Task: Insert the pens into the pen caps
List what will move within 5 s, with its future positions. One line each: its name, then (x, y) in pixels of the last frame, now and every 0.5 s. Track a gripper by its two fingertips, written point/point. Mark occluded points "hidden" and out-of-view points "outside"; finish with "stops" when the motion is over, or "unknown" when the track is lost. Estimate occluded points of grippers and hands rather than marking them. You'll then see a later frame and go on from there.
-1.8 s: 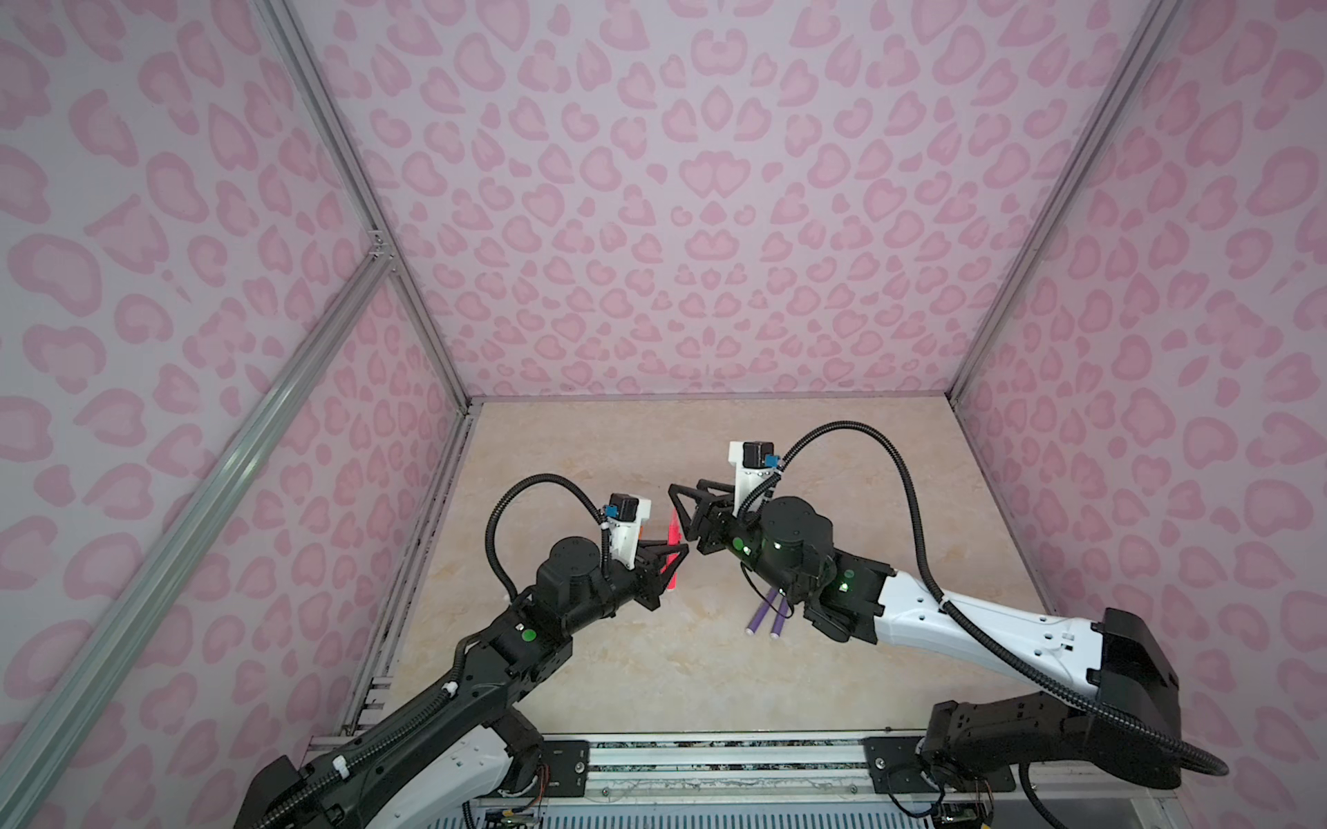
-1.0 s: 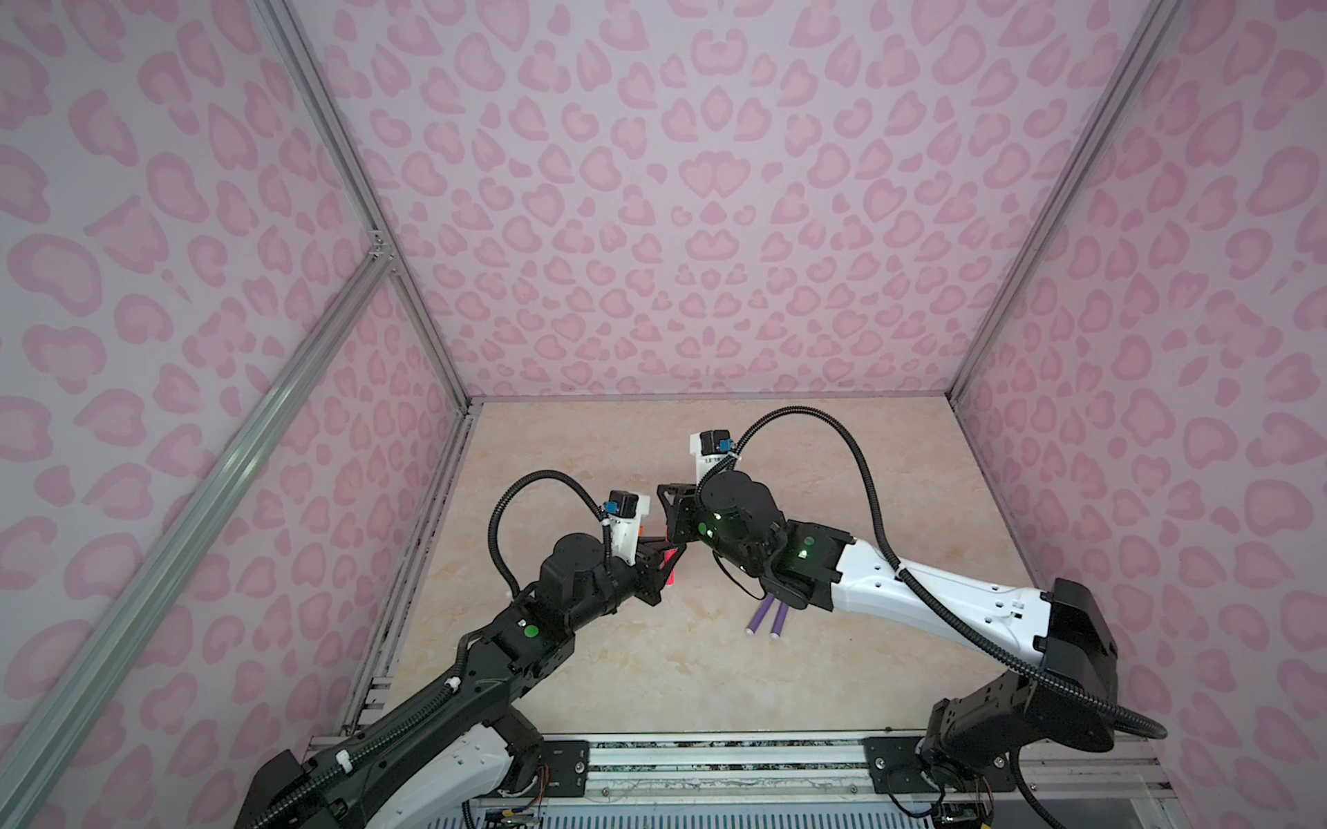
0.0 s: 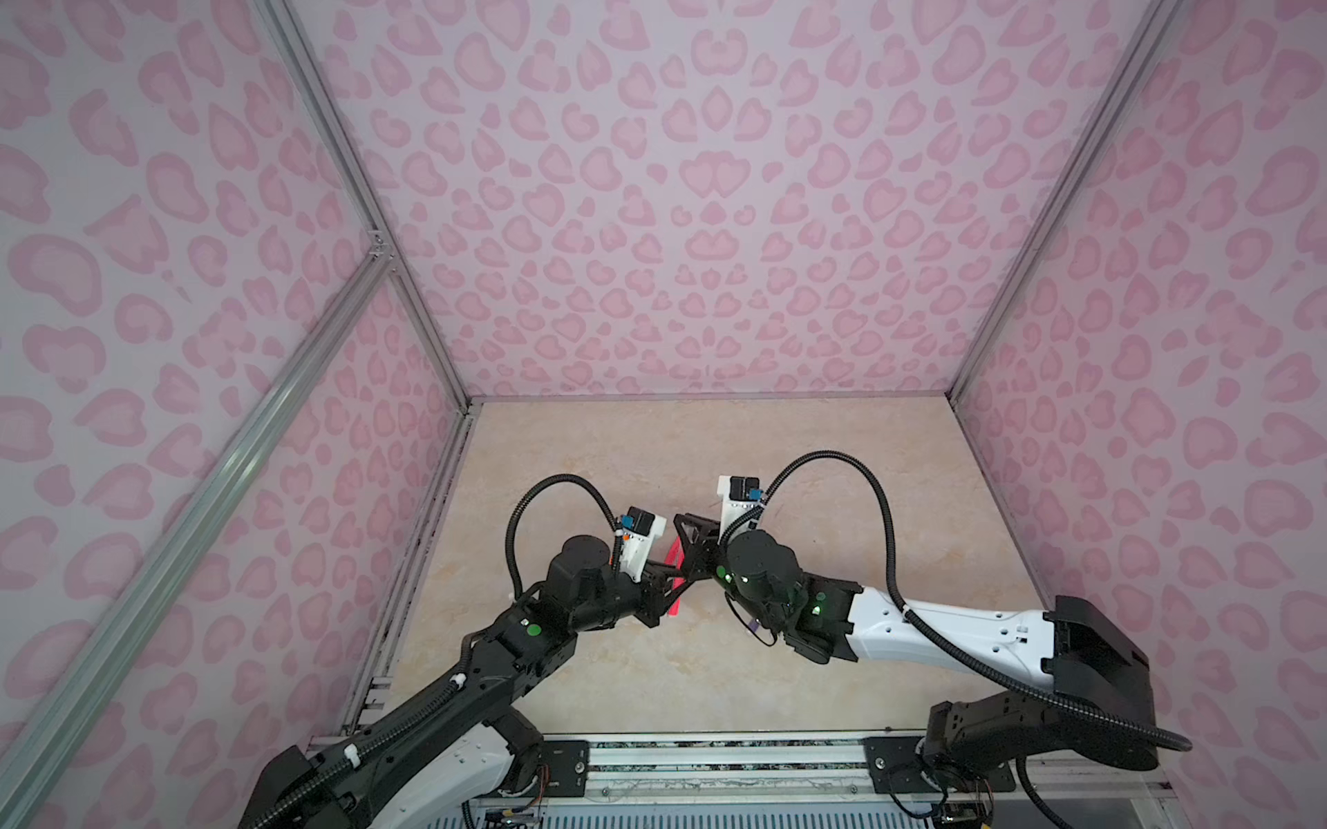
pink pen: (674, 578) (672, 589) (670, 555) (717, 547) (734, 568) (750, 589) (763, 605) stops
clear pen cap: hidden hidden (674, 514) (726, 518) (744, 538) (763, 558) (777, 574) stops
robot's left gripper: (686, 569)/(691, 572) (685, 579)/(690, 582) (679, 553)/(685, 555) (718, 557)/(725, 559) (742, 591)/(748, 593) (756, 597)/(763, 600) (747, 594)/(766, 602) (680, 556)/(704, 561) (653, 557)/(675, 559) (662, 563)/(681, 565) (670, 563)/(679, 564)
robot's right gripper: (675, 523)/(680, 523) (676, 534)/(681, 534) (700, 522)/(722, 525) (811, 509)/(836, 521) stops

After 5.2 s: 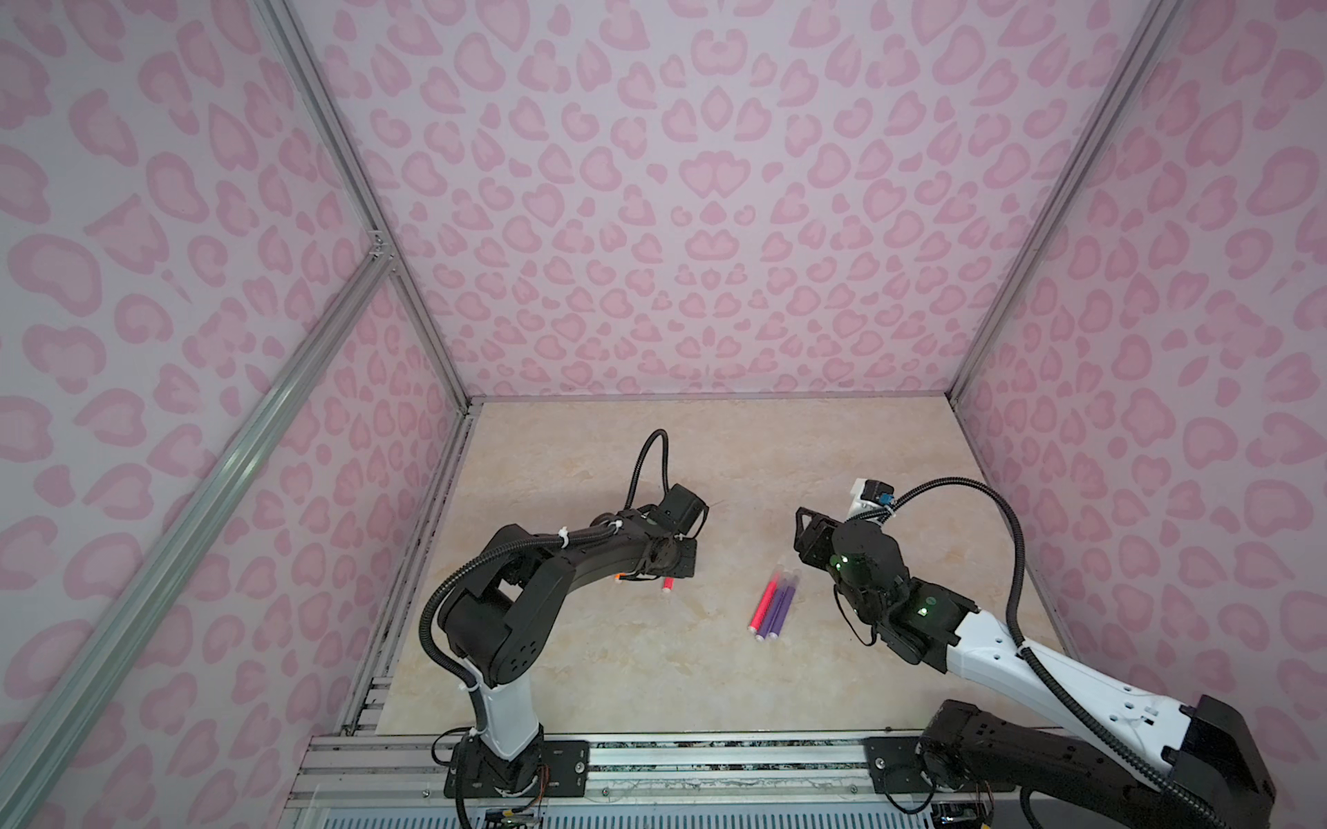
pink pen: (670, 560) (674, 563) (678, 556) (684, 549) (692, 549) (692, 550) (686, 551) (682, 549) (676, 550) (656, 533) (660, 536)
robot's left gripper: (669, 562)/(682, 564) (676, 562)/(679, 562) (675, 559)/(680, 560) (687, 548)/(692, 550) (694, 549)/(699, 551) (693, 549)/(701, 553) (689, 550)/(699, 554) (684, 550)/(696, 555) (685, 551)/(691, 553) (658, 535)/(665, 536) (662, 541)/(669, 541)
robot's right gripper: (800, 510)/(826, 521) (777, 501)/(806, 511) (762, 504)/(795, 513) (692, 522)/(720, 525) (684, 521)/(698, 523) (689, 524)/(692, 525) (678, 525)/(682, 526) (678, 524)/(683, 525) (671, 524)/(693, 527) (761, 497)/(787, 507) (796, 489)/(817, 496)

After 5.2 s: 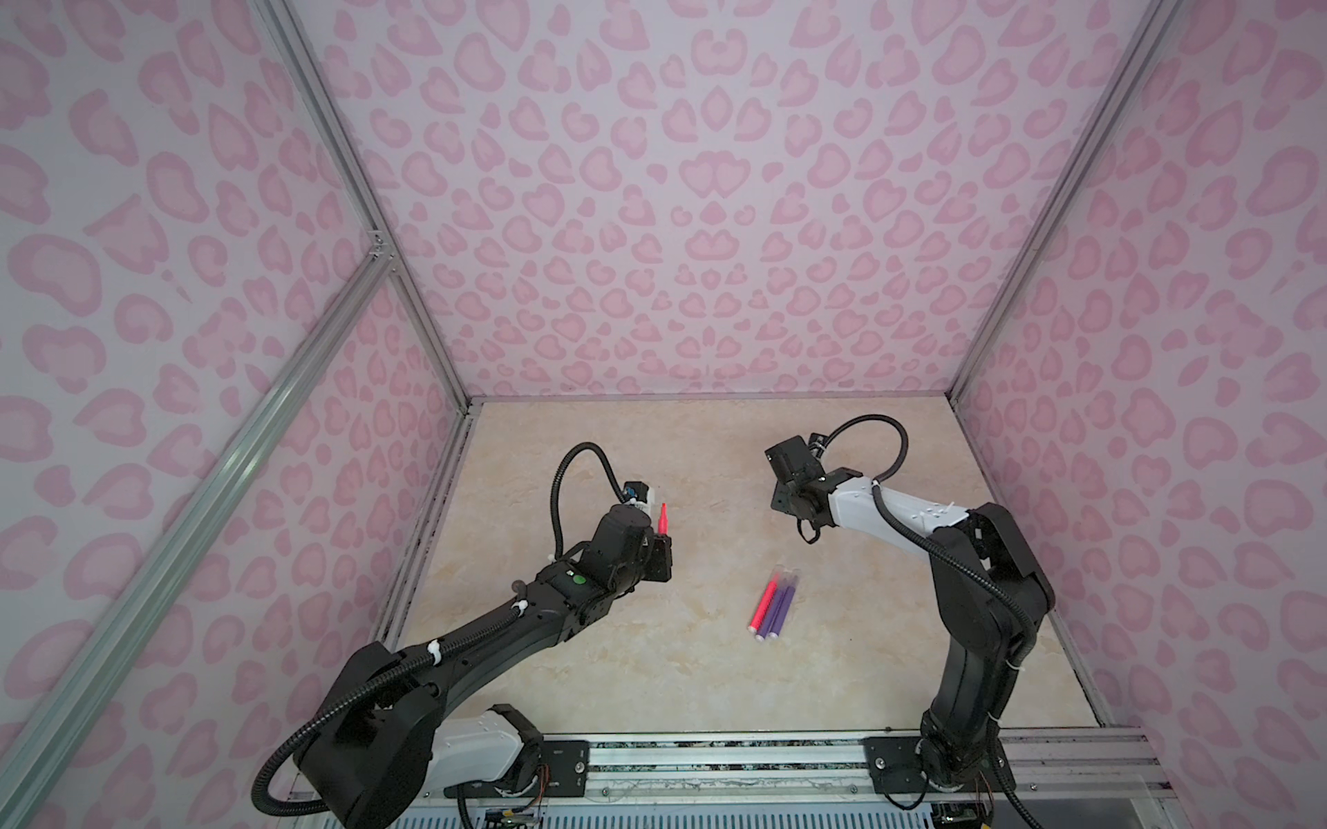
robot's right gripper: (789, 494)/(809, 499) (780, 506)/(798, 510) (776, 510)/(789, 512) (777, 510)/(786, 512) (791, 510)/(797, 512) (761, 470)/(767, 472) (690, 466)/(696, 466) (681, 484)/(687, 484) (677, 491)/(683, 492) (675, 502)/(682, 502) (677, 515)/(682, 516)

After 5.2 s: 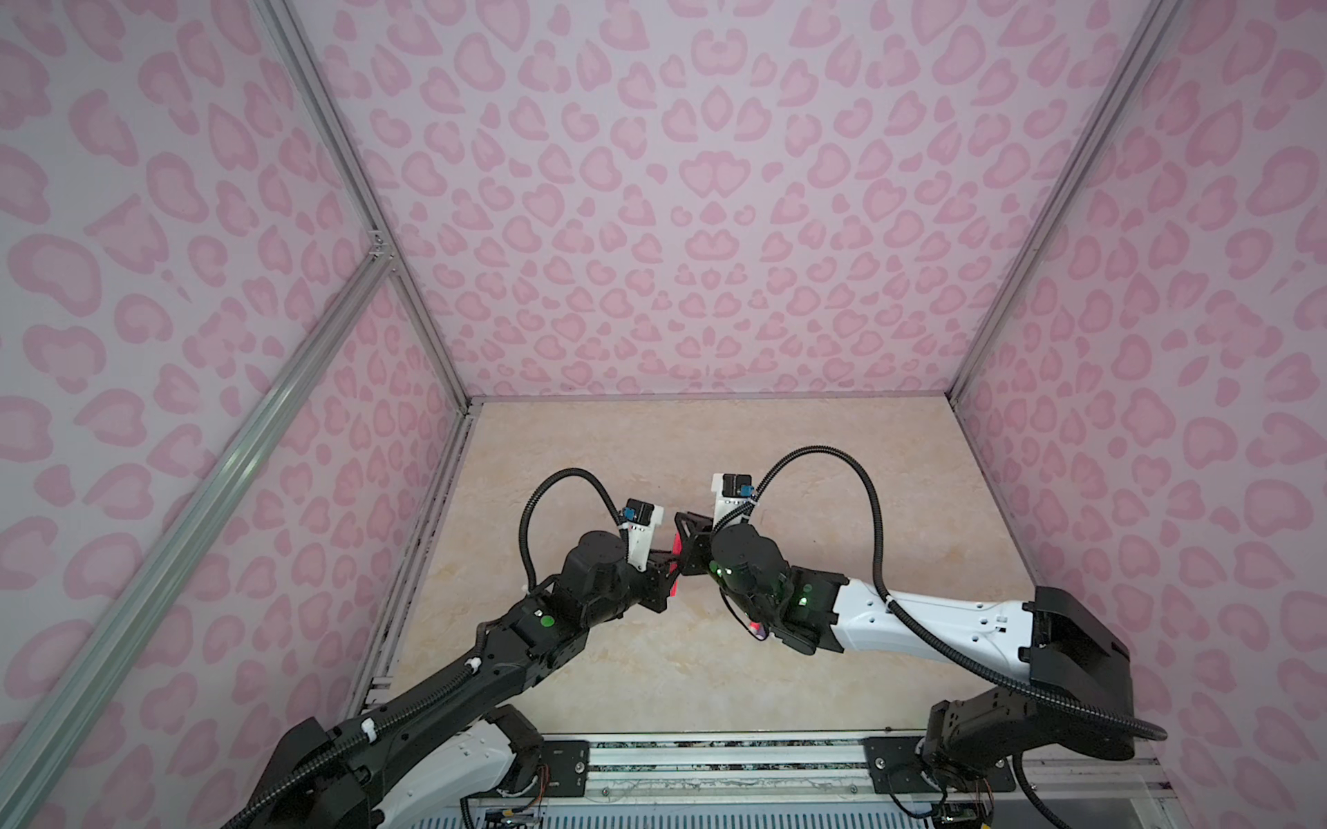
robot's right gripper: (677, 518)/(682, 518) (683, 520)/(687, 519) (691, 518)/(694, 516) (698, 516)/(701, 514) (694, 517)/(697, 515) (693, 520)/(698, 517) (681, 492)/(704, 484) (672, 481)/(692, 481) (669, 487)/(675, 487) (672, 501)/(677, 501) (676, 523)/(681, 522)

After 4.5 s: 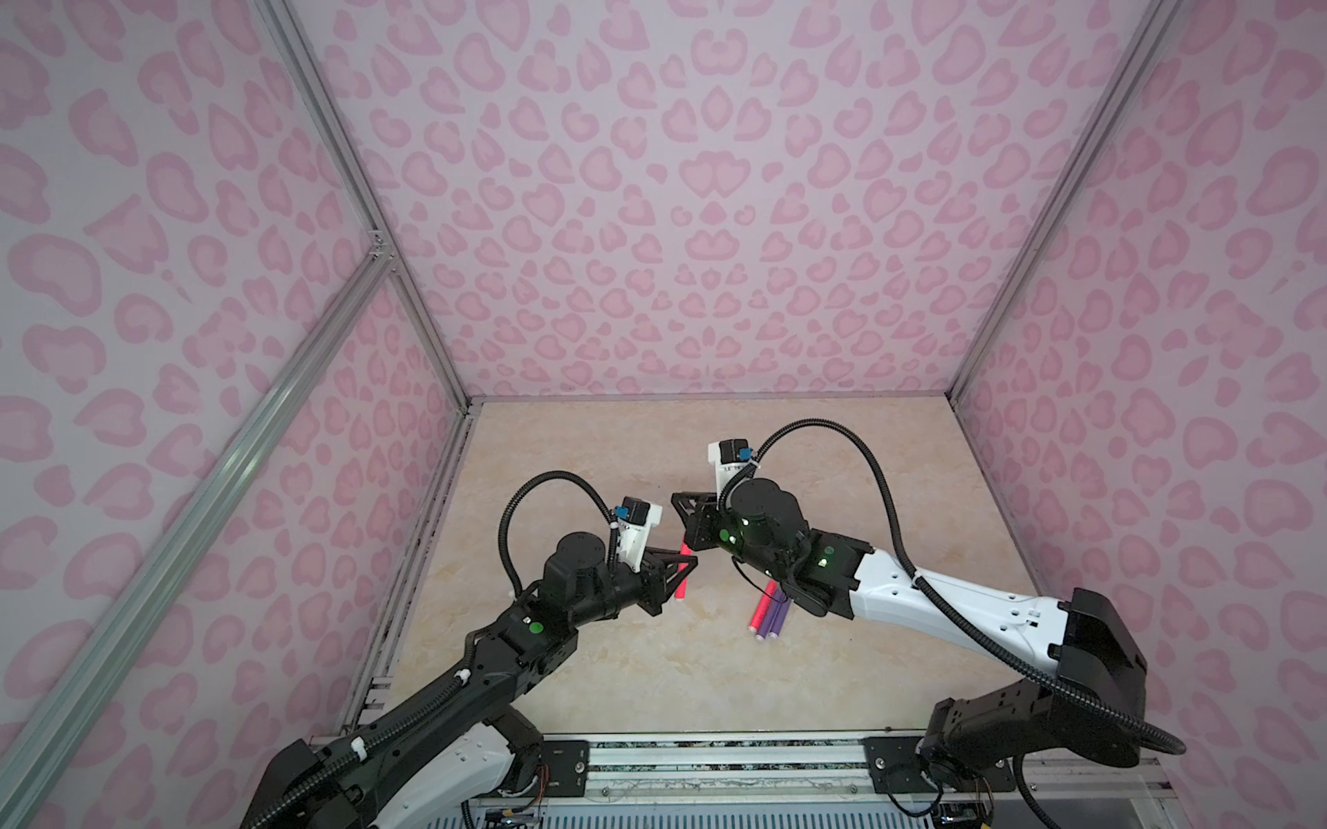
pink pen: (684, 564) (684, 582) (684, 595) (674, 553) (707, 571) (737, 585) (752, 590) stops
clear pen cap: hidden hidden hidden (676, 514) hidden hidden (771, 562) stops
robot's left gripper: (689, 555)/(694, 558) (690, 573)/(694, 576) (689, 586)/(694, 589) (682, 553)/(687, 555) (723, 560)/(729, 562) (739, 589)/(746, 591) (746, 588)/(760, 594) (709, 567)/(732, 577) (619, 548)/(642, 547) stops
robot's right gripper: (672, 501)/(677, 501) (676, 523)/(681, 522) (675, 535)/(680, 534) (686, 530)/(710, 529) (791, 503)/(821, 513) (798, 505)/(827, 516) (797, 506)/(826, 516) (799, 507)/(828, 517) (787, 507)/(816, 517) (779, 508)/(808, 517) (774, 509)/(803, 517)

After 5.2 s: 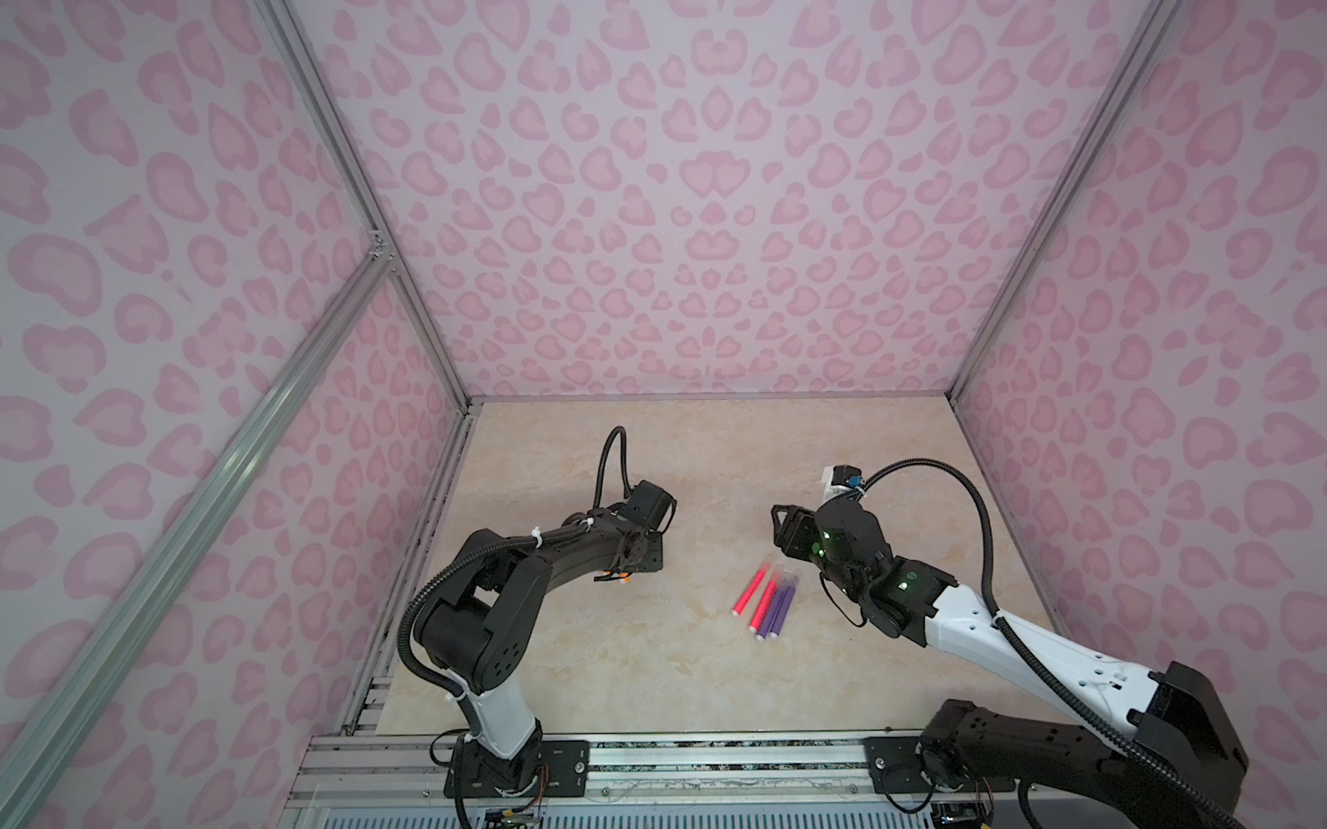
orange pen: (630, 551) (640, 552) (647, 558) (662, 550) (671, 546) (675, 545) (679, 546) (685, 549) (697, 552) (709, 553) (711, 553)
robot's left gripper: (627, 557)/(648, 557) (638, 555)/(646, 555) (647, 558)/(652, 557) (663, 550)/(669, 551) (671, 548)/(676, 549) (675, 548)/(680, 548) (677, 548)/(682, 549) (679, 549)/(684, 550) (705, 557)/(709, 558) stops
robot's right gripper: (774, 508)/(803, 517) (773, 509)/(802, 518) (770, 511)/(799, 519) (766, 512)/(795, 520) (748, 493)/(778, 497) (762, 513)/(784, 515) (761, 516)/(779, 518) (764, 514)/(770, 515) (767, 500)/(772, 501) (726, 494)/(731, 495) (725, 496)/(730, 497)

